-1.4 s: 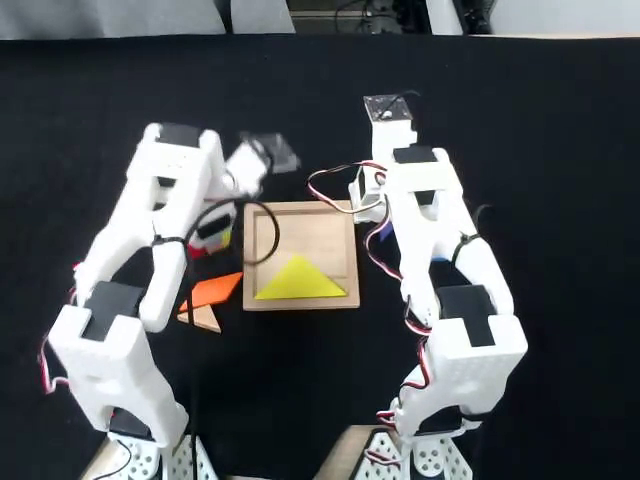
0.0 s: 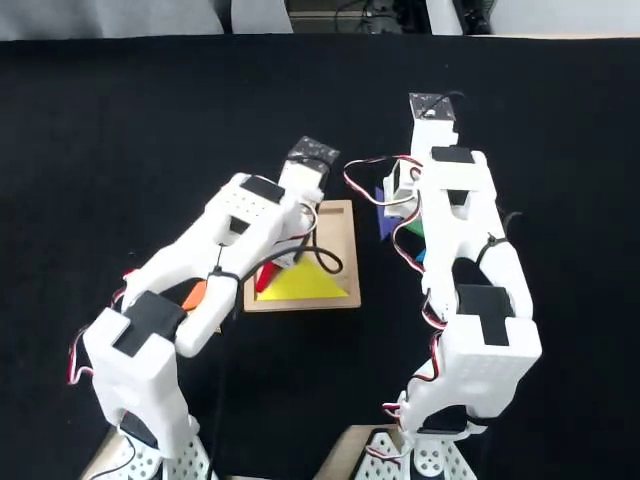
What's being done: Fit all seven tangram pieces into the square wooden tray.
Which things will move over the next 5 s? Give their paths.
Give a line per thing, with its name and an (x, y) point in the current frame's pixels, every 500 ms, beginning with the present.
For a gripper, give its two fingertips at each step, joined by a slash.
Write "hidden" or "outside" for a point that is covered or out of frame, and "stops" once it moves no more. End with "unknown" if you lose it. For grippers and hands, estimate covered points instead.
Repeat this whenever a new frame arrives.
left gripper: (297, 262)/(277, 260) (293, 252)/(273, 252) (289, 242)/(269, 243) (292, 235)/(270, 238) (306, 231)/(278, 237) (287, 240)/(259, 246) (248, 257)/(220, 262) (208, 274)/(182, 277) (197, 300)/(180, 283) (205, 316)/(195, 284) (216, 311)/(207, 280)

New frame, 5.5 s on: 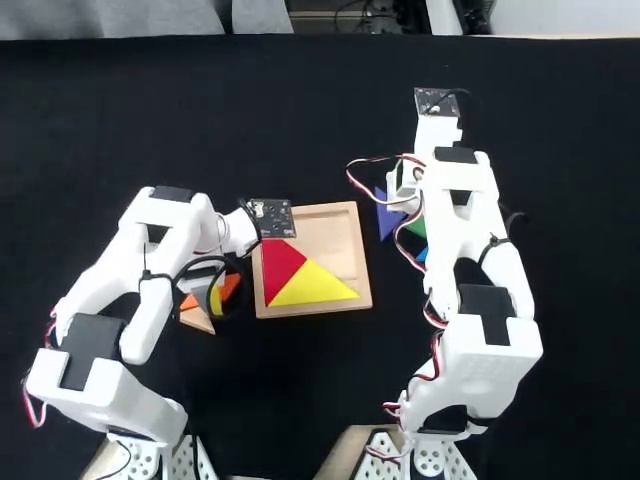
orange parallelogram: (211, 292) (211, 279) (212, 277) (212, 277) (212, 274) (212, 265) (212, 256) (274, 247) (337, 239) (346, 247) (343, 259)
left gripper: (218, 313)/(209, 275) (215, 293)/(209, 270) (227, 278)/(213, 260) (229, 284)/(214, 257) (219, 304)/(210, 264) (218, 288)/(210, 255) (217, 271)/(210, 247) (286, 248)/(269, 237) (354, 225)/(328, 228) (364, 232)/(336, 237) (360, 246)/(332, 250)
right gripper: (412, 210)/(427, 210) (412, 210)/(427, 210) (412, 210)/(427, 210) (412, 210)/(427, 210) (412, 210)/(427, 210) (412, 210)/(427, 210) (412, 210)/(427, 210) (437, 209)/(452, 210) (462, 208)/(477, 211) stops

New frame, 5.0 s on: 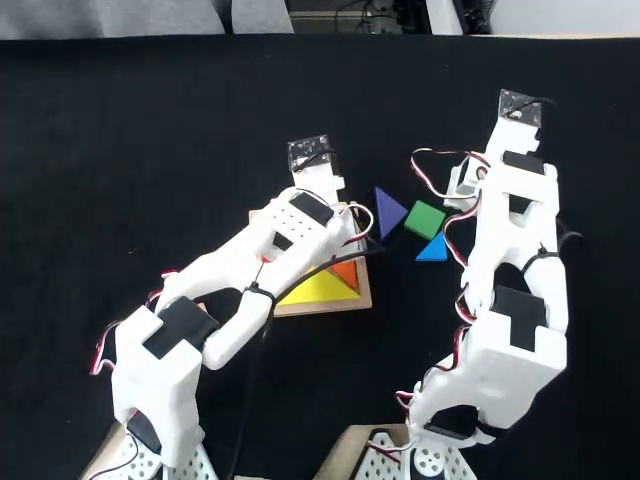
left gripper: (360, 246)/(332, 250) (315, 193)/(285, 204) (193, 221)/(152, 238) (169, 247)/(137, 262) (146, 274)/(122, 285) (142, 279)/(120, 290) (134, 278)/(114, 290) (114, 275)/(95, 290) (61, 333)/(50, 350) stops
right gripper: (467, 208)/(482, 211) (467, 208)/(482, 211) (430, 205)/(445, 206) (390, 215)/(405, 213) (350, 224)/(364, 220) (337, 232)/(351, 227) (318, 243)/(332, 234) (277, 257)/(292, 243) (198, 322)/(211, 299) (190, 329)/(203, 306) (195, 325)/(205, 304)

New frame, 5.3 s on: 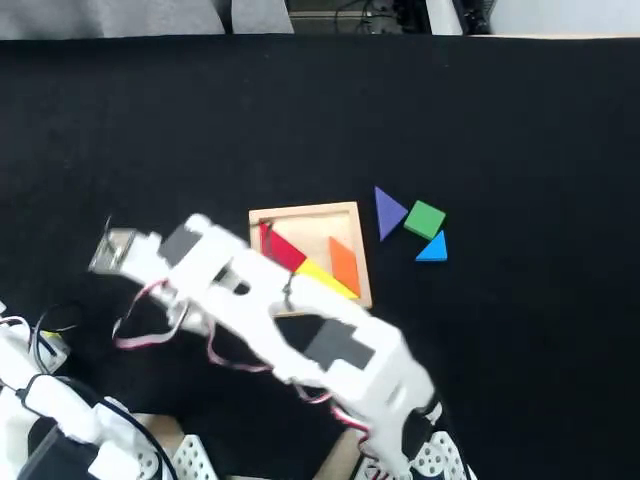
right gripper: (202, 319)/(212, 299) (303, 273)/(305, 253) (328, 274)/(318, 257) (327, 278)/(315, 262) (342, 269)/(329, 251) (360, 256)/(348, 235) (329, 270)/(337, 254) (307, 275)/(328, 262) (316, 278)/(337, 265) (322, 283)/(342, 270) (338, 277)/(357, 266)

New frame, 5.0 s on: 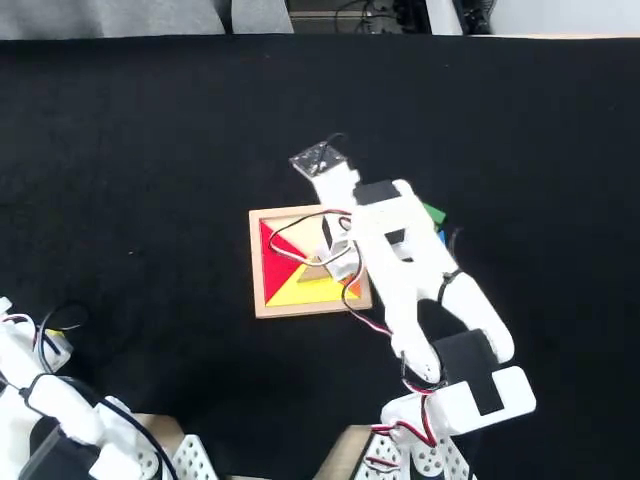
small tan triangle: (314, 273) (314, 273) hidden hidden (320, 246) (319, 249) stops
right gripper: (338, 277)/(357, 266) (332, 283)/(351, 271) (328, 275)/(346, 263) (326, 263)/(344, 252) (316, 226)/(335, 217) (315, 236)/(331, 224) (314, 245)/(327, 232) (312, 249)/(325, 234) (311, 243)/(325, 230) (309, 238)/(325, 226) (299, 252)/(315, 239)

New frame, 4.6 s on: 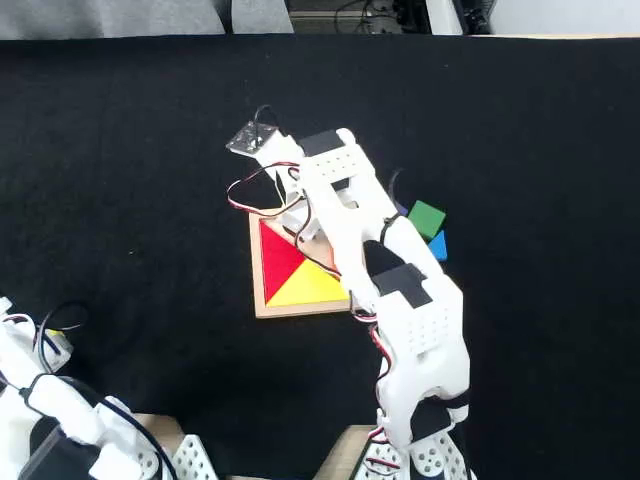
small tan triangle: (318, 250) (318, 253) (318, 251) (319, 241) (318, 238) hidden hidden (320, 243) (318, 237) stops
right gripper: (309, 237)/(325, 225) (299, 251)/(315, 238) (300, 248)/(316, 236) (313, 228)/(329, 218) (308, 216)/(324, 207) (299, 232)/(314, 222) (289, 248)/(305, 237) (317, 247)/(331, 237) (313, 220)/(329, 211) (303, 235)/(319, 226) (311, 236)/(326, 227)

